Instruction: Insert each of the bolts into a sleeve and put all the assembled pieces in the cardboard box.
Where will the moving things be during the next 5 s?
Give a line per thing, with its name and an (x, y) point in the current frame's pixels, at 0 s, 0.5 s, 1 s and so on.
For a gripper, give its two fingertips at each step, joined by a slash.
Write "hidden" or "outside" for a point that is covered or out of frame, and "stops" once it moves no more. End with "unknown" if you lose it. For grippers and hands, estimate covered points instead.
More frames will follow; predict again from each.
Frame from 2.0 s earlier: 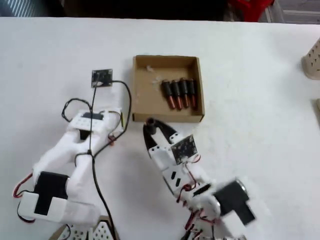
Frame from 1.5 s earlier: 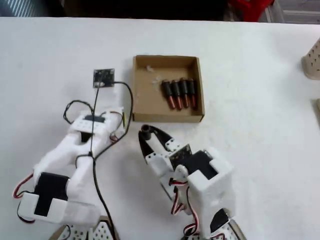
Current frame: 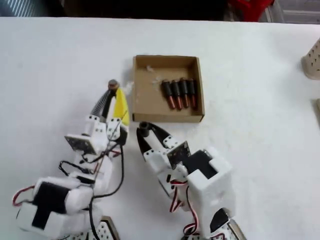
copper bolt: (114, 87) (116, 89) (121, 91) (128, 94) (135, 97) (141, 103) (142, 107) (146, 113) (150, 119) hidden hidden
left gripper: (110, 89)/(118, 89) (113, 91)/(122, 90) (119, 94)/(127, 93) (126, 97)/(134, 97) (133, 101)/(141, 101) (138, 105)/(146, 106) (140, 109)/(147, 110) (143, 115)/(151, 116) (143, 114)/(159, 117) (138, 112)/(157, 114) (127, 106)/(144, 107)
right gripper: (138, 129)/(149, 124) (138, 129)/(149, 124) (138, 130)/(148, 125) (137, 133)/(147, 128) (137, 136)/(146, 130) (138, 136)/(147, 131) (142, 131)/(151, 127) (146, 127)/(155, 124) (147, 127)/(158, 124) (147, 125)/(158, 121) (147, 125)/(158, 121)

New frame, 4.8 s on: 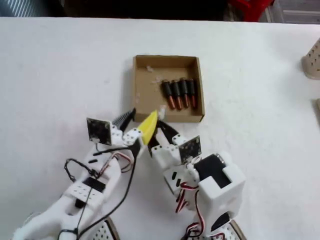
black sleeve: hidden (153, 127) (153, 127) (154, 128) (159, 123) (167, 115) (175, 108) hidden hidden (174, 92) (174, 90)
copper bolt: hidden (153, 121) (153, 121) (154, 121) (159, 117) (167, 109) (175, 102) hidden hidden (178, 93) (175, 95)
left gripper: (135, 109)/(157, 110) (116, 101)/(125, 102) (101, 112)/(105, 112) (90, 139)/(94, 138) (86, 152)/(91, 151) (86, 155)/(91, 154) (86, 157)/(91, 157) (86, 160)/(91, 159) stops
right gripper: (147, 125)/(158, 121) (147, 125)/(158, 121) (147, 125)/(158, 121) (148, 125)/(159, 122) (153, 122)/(164, 118) (161, 114)/(172, 111) (169, 107)/(180, 104) (174, 98)/(184, 95) (177, 88)/(188, 85) (173, 90)/(183, 87) (171, 92)/(183, 89)

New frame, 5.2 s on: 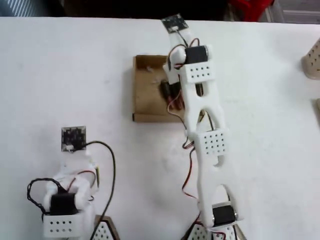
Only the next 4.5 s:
black sleeve: (174, 89) (169, 86) stops
assembled bolt and sleeve: (167, 94) (155, 99) stops
assembled bolt and sleeve: (175, 95) (163, 98) stops
right gripper: (171, 91)/(186, 88) (190, 80)/(202, 78) (210, 75)/(222, 74) (210, 102)/(220, 101) (207, 124)/(215, 123) (204, 145)/(210, 145) (201, 148)/(206, 146) (199, 152)/(204, 149) (199, 158)/(205, 155) (199, 164)/(205, 161)

